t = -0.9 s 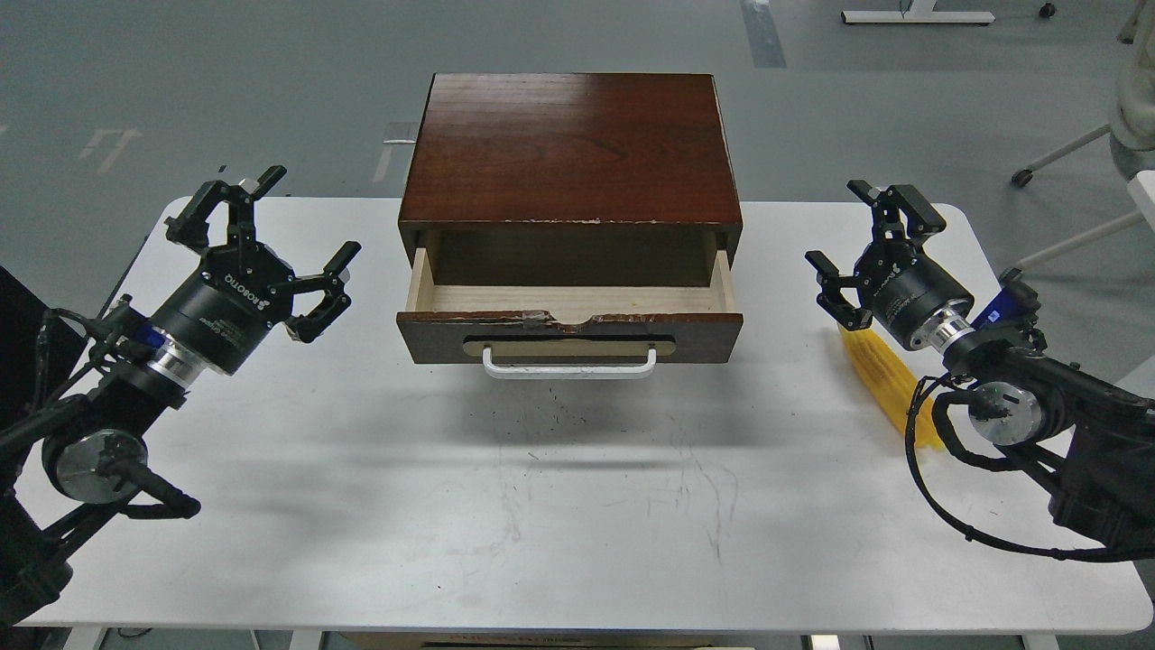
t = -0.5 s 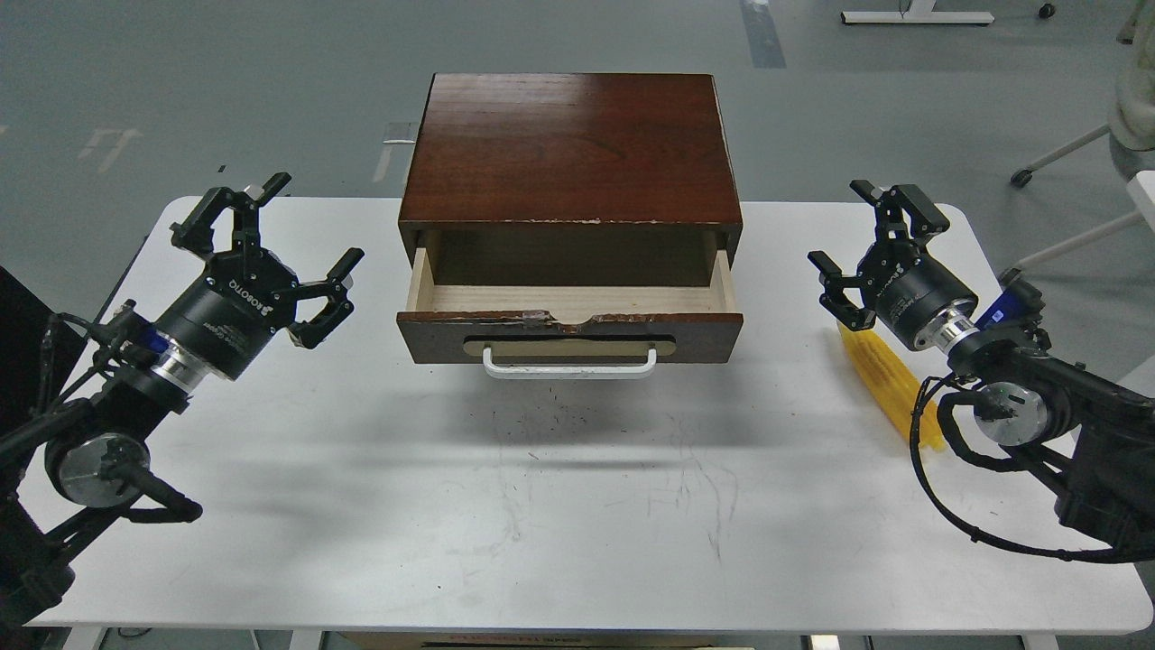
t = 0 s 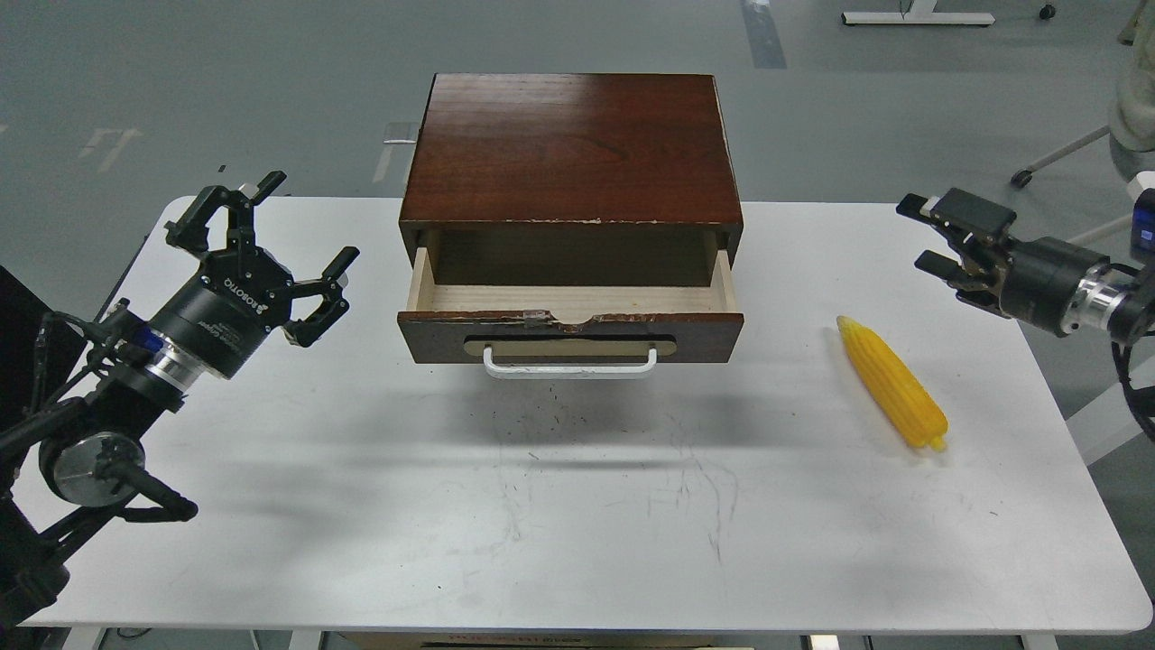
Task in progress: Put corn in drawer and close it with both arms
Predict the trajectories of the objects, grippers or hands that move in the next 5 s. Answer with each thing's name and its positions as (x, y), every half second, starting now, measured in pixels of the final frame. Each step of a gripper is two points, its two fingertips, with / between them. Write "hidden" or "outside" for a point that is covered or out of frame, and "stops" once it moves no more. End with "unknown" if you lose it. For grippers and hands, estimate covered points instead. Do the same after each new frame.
yellow corn cob: (892, 381) (892, 381) (892, 381) (827, 282) (718, 115) (550, 201) (554, 266) (567, 285) (575, 293) stops
robot's left gripper: (278, 174)/(347, 242) (277, 174)/(346, 242) (276, 173)/(346, 241) (270, 166)/(341, 235) (260, 154)/(334, 223) (254, 154)/(328, 223) (253, 154)/(327, 223) (250, 153)/(324, 223) (247, 152)/(322, 222) (242, 141)/(319, 211) (186, 79)/(270, 153)
robot's right gripper: (911, 210)/(927, 261) (901, 360)/(956, 366) (882, 386)/(909, 386) (893, 335)/(898, 335) (773, 107)/(779, 105) (557, 221)/(561, 213) (584, 282)/(589, 260) (587, 309)/(601, 249) (564, 222)/(597, 153) (715, 61)/(754, 86) (878, 140)/(854, 204)

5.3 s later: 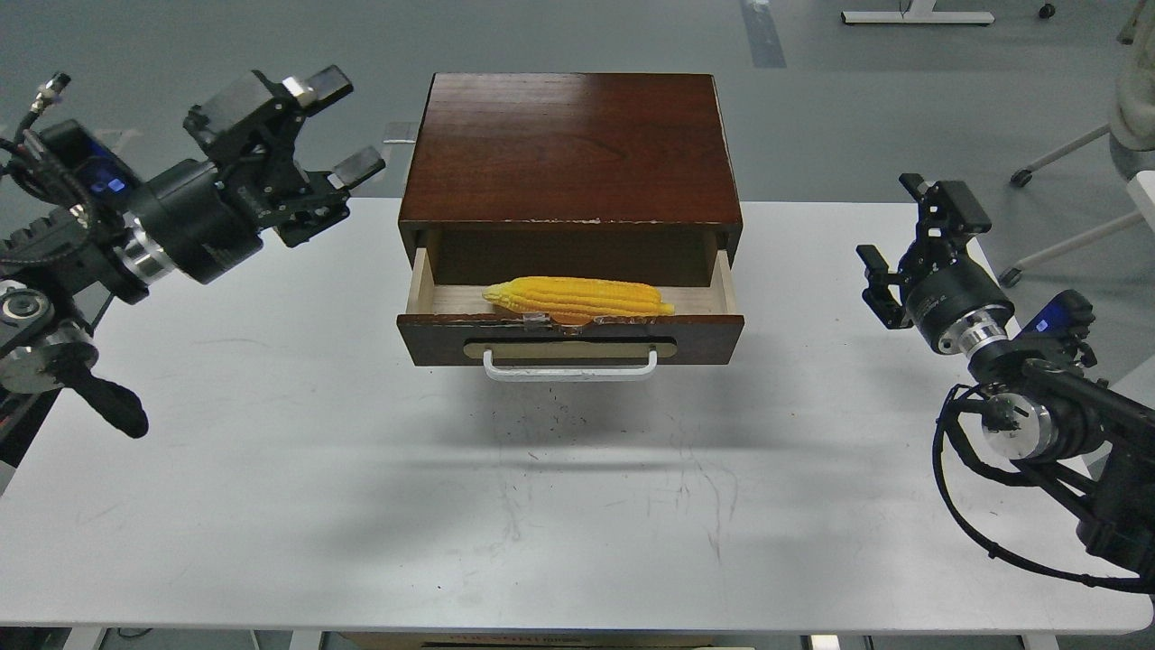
yellow corn cob: (579, 298) (579, 298) (579, 298) (579, 298) (579, 298) (577, 295) (573, 279) (572, 249) (570, 238) hidden hidden
wooden drawer with white handle: (570, 307) (570, 307) (570, 307) (570, 307) (570, 307) (569, 304) (567, 292) (567, 270) (567, 257) (569, 248) (570, 246)
robot's left gripper: (315, 73)/(357, 149) (573, 342)/(540, 287) (579, 487)/(579, 487) (564, 420)/(564, 420) (560, 406)/(560, 406) (556, 388)/(556, 388) (537, 364)/(537, 364) (534, 325)/(534, 325) (529, 309)/(529, 309) (516, 290)/(516, 290) (514, 291)/(514, 291)
robot's right gripper: (914, 173)/(872, 237) (889, 214)/(851, 276) (888, 226)/(851, 288) (891, 235)/(854, 296) (891, 236)/(855, 297) (891, 239)/(855, 300) stops

